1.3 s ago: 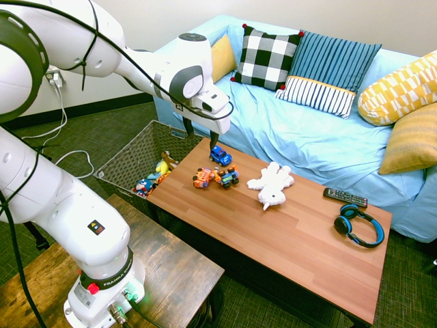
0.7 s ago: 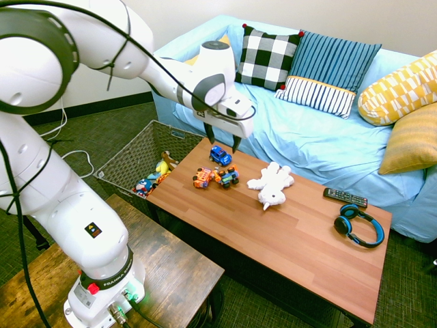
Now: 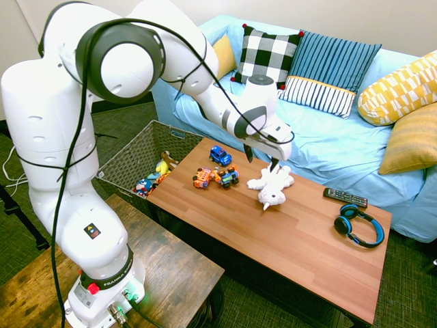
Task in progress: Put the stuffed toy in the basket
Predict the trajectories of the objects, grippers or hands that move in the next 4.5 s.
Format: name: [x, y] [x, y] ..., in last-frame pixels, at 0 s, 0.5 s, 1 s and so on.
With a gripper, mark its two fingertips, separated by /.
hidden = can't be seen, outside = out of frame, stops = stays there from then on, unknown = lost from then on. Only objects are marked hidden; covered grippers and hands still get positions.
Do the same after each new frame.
white stuffed unicorn: [272, 185] [272, 185] [272, 185] [271, 185] [270, 185] [268, 178] [250, 153] [204, 128] [178, 127] [165, 129]
gripper: [273, 172]/[255, 163] [280, 189]/[263, 180] [281, 192]/[264, 184] [281, 192]/[264, 184] [278, 192]/[264, 185] [275, 187]/[267, 183] [253, 157]/[250, 156] [200, 131]/[197, 130] [178, 131]/[175, 130] [165, 135]/[163, 134]

